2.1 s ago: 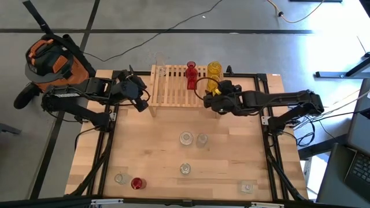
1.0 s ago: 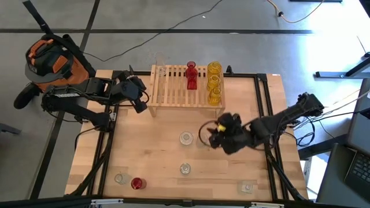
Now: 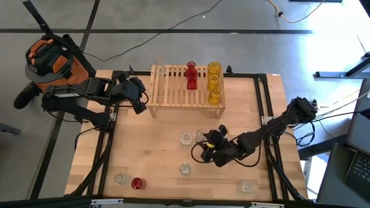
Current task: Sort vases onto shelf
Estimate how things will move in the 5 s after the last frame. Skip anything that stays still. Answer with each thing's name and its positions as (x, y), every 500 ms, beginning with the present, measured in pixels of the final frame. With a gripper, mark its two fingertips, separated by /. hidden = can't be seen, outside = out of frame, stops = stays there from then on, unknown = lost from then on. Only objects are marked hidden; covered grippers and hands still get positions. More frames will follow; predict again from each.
tall clear glass vase: (202, 139) (201, 136) (195, 137) (188, 137) (178, 95) (172, 75) (172, 77) (175, 77) stops
round clear glass vase: (186, 139) (186, 139) (186, 139) (180, 140) stops
robot's left gripper: (146, 90)/(146, 90) (146, 90)/(146, 90) (146, 90)/(146, 90) (145, 90)/(145, 90) (128, 79)/(128, 79) stops
robot's right gripper: (198, 142)/(202, 136) (197, 136)/(204, 127) (194, 137)/(198, 132) (187, 136)/(191, 129) (173, 90)/(177, 84) (165, 73)/(169, 66) (169, 76)/(173, 70) (171, 78)/(176, 71) (171, 81)/(175, 74) (169, 83)/(174, 76) (168, 81)/(175, 72)

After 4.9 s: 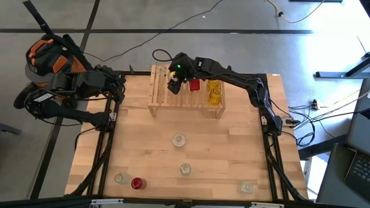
tall clear glass vase: (173, 80) (173, 80) (173, 80) (174, 79) (176, 79) (177, 78) (177, 77) (177, 76) (177, 74) (176, 72) (176, 70)
robot's left gripper: (127, 80)/(127, 80) (126, 79)/(126, 79) (138, 91)/(138, 91) (168, 91)/(168, 91) (177, 89)/(177, 89) (177, 84)/(177, 84) (177, 83)/(177, 83) (179, 85)/(179, 85) (178, 79)/(178, 79) (179, 80)/(179, 80) (179, 77)/(179, 77)
robot's right gripper: (169, 83)/(175, 74) (169, 76)/(176, 67) (177, 54)/(186, 47) (190, 55)/(195, 51) (200, 56)/(203, 53) (203, 58)/(206, 55) (204, 59)/(207, 56) stops

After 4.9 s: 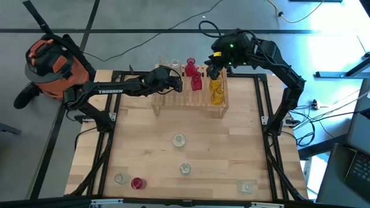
robot's left gripper: (179, 77)/(179, 77) (179, 80)/(179, 80) (176, 76)/(176, 76) (176, 74)/(176, 74) (176, 74)/(176, 74) (176, 72)/(176, 72) (176, 72)/(176, 72) (174, 78)/(174, 78) (179, 83)/(179, 83) (183, 85)/(183, 85) (183, 85)/(183, 85)
robot's right gripper: (206, 61)/(208, 58) (206, 61)/(208, 58) (206, 61)/(208, 58) (205, 63)/(208, 60) (205, 64)/(207, 60) (205, 64)/(207, 61) (202, 62)/(204, 59) (201, 74)/(202, 70) (206, 72)/(206, 72) (203, 76)/(203, 76) (200, 79)/(200, 79)

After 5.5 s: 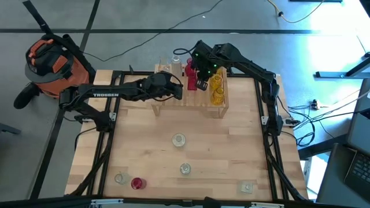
robot's left gripper: (183, 85)/(183, 85) (182, 86)/(182, 86) (182, 86)/(182, 86) (182, 87)/(182, 87) (182, 87)/(182, 87) (182, 87)/(182, 87) (182, 87)/(182, 87) (160, 84)/(160, 84) (142, 150)/(142, 150) (118, 176)/(118, 176) (117, 168)/(117, 173)
robot's right gripper: (198, 79)/(198, 79) (199, 64)/(199, 64) (192, 57)/(192, 57) (190, 57)/(190, 57) (191, 61)/(191, 61) (193, 61)/(193, 61) (194, 56)/(194, 56) (208, 52)/(208, 52) (226, 71)/(226, 71) (223, 80)/(223, 80) (218, 86)/(218, 86)

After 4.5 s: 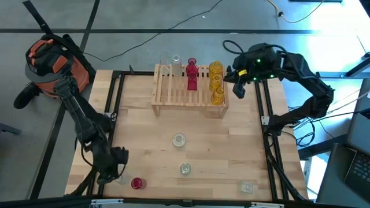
greenish clear glass vase: (123, 179) (123, 179) (123, 177) hidden hidden (163, 75) (166, 74) stops
robot's left gripper: (119, 178)/(119, 178) (117, 168)/(117, 173) (119, 169)/(119, 176) (121, 168)/(121, 168) (133, 120)/(133, 121) (160, 79)/(161, 80) (161, 74)/(162, 76) (160, 74)/(162, 76) (161, 70)/(163, 72) (160, 64)/(161, 66) (143, 79)/(144, 81)
robot's right gripper: (224, 79)/(224, 79) (218, 86)/(218, 86) (219, 85)/(219, 85) (219, 85)/(219, 85) (219, 85)/(219, 85) (219, 84)/(219, 84) (219, 84)/(219, 84) (219, 83)/(219, 83) (219, 83)/(219, 83) (219, 83)/(219, 83) (212, 100)/(212, 100)

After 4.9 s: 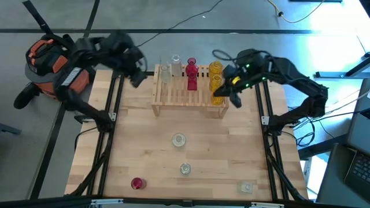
round clear glass vase: (179, 140) (179, 140) (179, 140) (179, 140) (178, 140) (175, 141) (173, 134) (175, 111) (177, 88) stops
robot's left gripper: (147, 75)/(148, 77) (129, 102)/(130, 104) (131, 116)/(132, 117) (123, 116)/(124, 118) (120, 116)/(121, 116) (121, 115)/(121, 115) (121, 114)/(121, 114) (121, 112)/(121, 113) stops
robot's right gripper: (214, 95)/(214, 95) (196, 138)/(196, 138) (171, 143)/(171, 141) (175, 146)/(175, 134) (177, 146)/(178, 136) (174, 146)/(175, 141) (169, 138)/(169, 132) (169, 96)/(171, 91) (176, 91)/(179, 86) (170, 86)/(174, 79) (177, 94)/(177, 93)

